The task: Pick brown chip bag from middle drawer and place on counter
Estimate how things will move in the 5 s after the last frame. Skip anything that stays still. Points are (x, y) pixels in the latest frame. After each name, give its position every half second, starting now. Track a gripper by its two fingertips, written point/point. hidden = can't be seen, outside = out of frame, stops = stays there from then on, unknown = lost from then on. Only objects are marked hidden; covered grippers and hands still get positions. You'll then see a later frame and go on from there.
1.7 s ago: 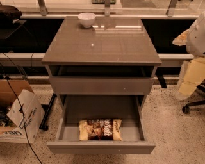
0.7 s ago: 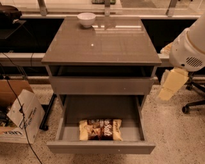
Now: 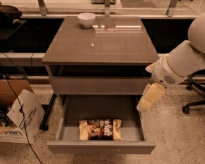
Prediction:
robot gripper with yellow fingers: (141, 111)/(138, 108) (137, 113)/(135, 110) (130, 117)/(127, 114) (121, 122)/(119, 118) (118, 124)/(116, 120) (112, 126)/(111, 122) (105, 126)/(105, 122) (99, 126)/(100, 122) (97, 128)/(98, 123) (95, 130)/(96, 124) (97, 132)/(98, 126)

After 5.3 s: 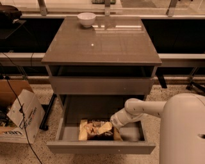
brown chip bag: (100, 131) (99, 131) (98, 131) (97, 122) (96, 109) (99, 94) (107, 72) (110, 60) (110, 49) (110, 38) (105, 33)
robot gripper with yellow fingers: (98, 133)/(99, 127) (101, 133)/(101, 127) (102, 131)/(102, 127) (102, 120)/(103, 117) (103, 109)/(105, 105) (108, 94)/(110, 89) (118, 73)/(120, 68) (121, 60)/(123, 55) (121, 48)/(123, 44) (119, 38)/(121, 34) (113, 31)/(115, 28)

